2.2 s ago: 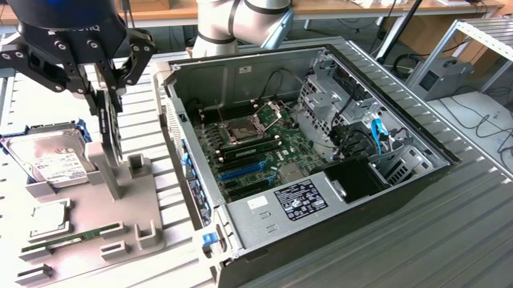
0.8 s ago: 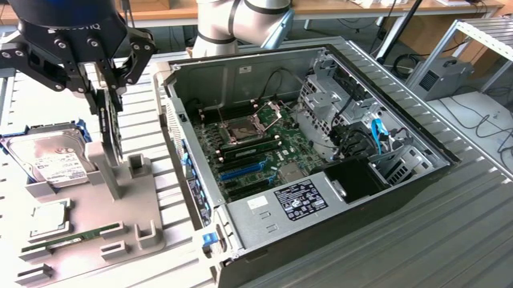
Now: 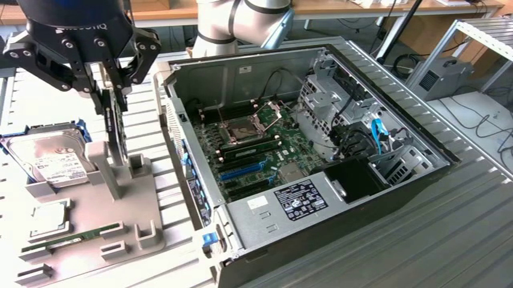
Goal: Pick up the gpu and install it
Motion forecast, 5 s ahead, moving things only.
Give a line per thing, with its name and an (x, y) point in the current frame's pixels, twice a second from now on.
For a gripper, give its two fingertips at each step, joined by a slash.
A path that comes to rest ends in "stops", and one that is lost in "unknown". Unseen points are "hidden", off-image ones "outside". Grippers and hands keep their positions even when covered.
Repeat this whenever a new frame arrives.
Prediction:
graphics card with black fan: (113, 117) (115, 117) (118, 116) (121, 116) (124, 116) (128, 115) (131, 115) (134, 114) (137, 113) (140, 112) (144, 112)
gripper: (180, 94)/(166, 94) (182, 94)/(168, 94) (185, 93)/(171, 94) (187, 93)/(173, 94) (190, 93)/(176, 94) (193, 93)/(178, 94) (195, 93)/(181, 93) (197, 93)/(184, 93) (200, 92)/(186, 93) (203, 92)/(190, 93) (206, 92)/(192, 93)

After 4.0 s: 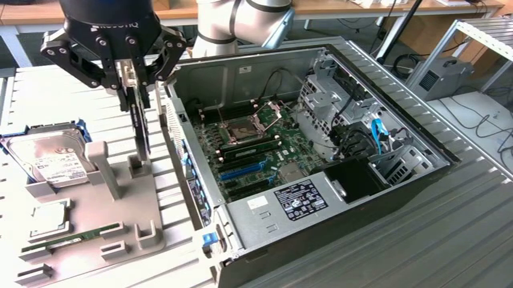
graphics card with black fan: (137, 113) (140, 112) (144, 112) (147, 112) (150, 111) (154, 111) (158, 110) (161, 110) (165, 109) (169, 109) (173, 108)
gripper: (200, 92)/(186, 93) (203, 92)/(190, 93) (206, 92)/(192, 93) (208, 92)/(195, 93) (211, 92)/(197, 92) (214, 92)/(200, 92) (217, 91)/(203, 92) (219, 91)/(206, 92) (222, 91)/(209, 92) (227, 91)/(213, 91) (230, 90)/(217, 91)

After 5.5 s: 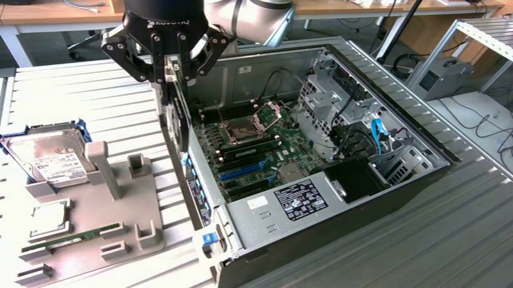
graphics card with black fan: (177, 107) (180, 107) (184, 106) (188, 106) (192, 105) (196, 104) (201, 104) (205, 104) (210, 103) (214, 103) (220, 102)
gripper: (233, 90)/(220, 91) (236, 90)/(223, 90) (239, 90)/(226, 90) (242, 89)/(229, 90) (245, 89)/(233, 90) (249, 89)/(237, 89) (252, 89)/(240, 89) (256, 88)/(244, 89) (260, 88)/(248, 89) (264, 88)/(251, 89) (267, 88)/(255, 89)

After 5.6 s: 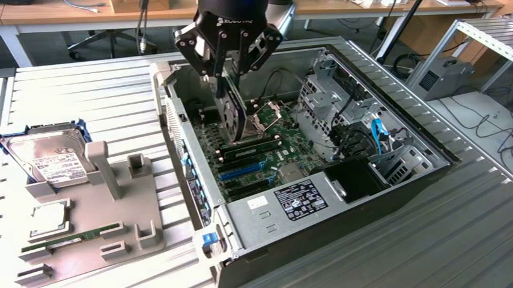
graphics card with black fan: (230, 101) (235, 100) (240, 99) (247, 99) (252, 98) (256, 98) (259, 97) (261, 97) (265, 97) (268, 97) (273, 96)
gripper: (279, 88)/(267, 89) (283, 88)/(271, 89) (288, 88)/(276, 88) (295, 88)/(284, 88) (299, 88)/(287, 89) (302, 89)/(291, 90) (305, 90)/(294, 90) (308, 90)/(297, 91) (311, 91)/(301, 91) (316, 91)/(305, 91) (320, 90)/(310, 91)

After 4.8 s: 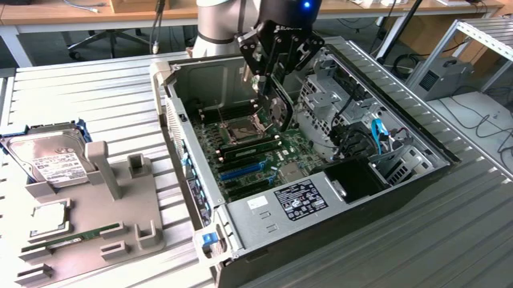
gripper: (319, 90)/(309, 91) (322, 91)/(312, 91) (322, 92)/(312, 92) (322, 93)/(313, 94) (323, 94)/(313, 95) (326, 100)/(317, 100) (329, 102)/(320, 102) stops

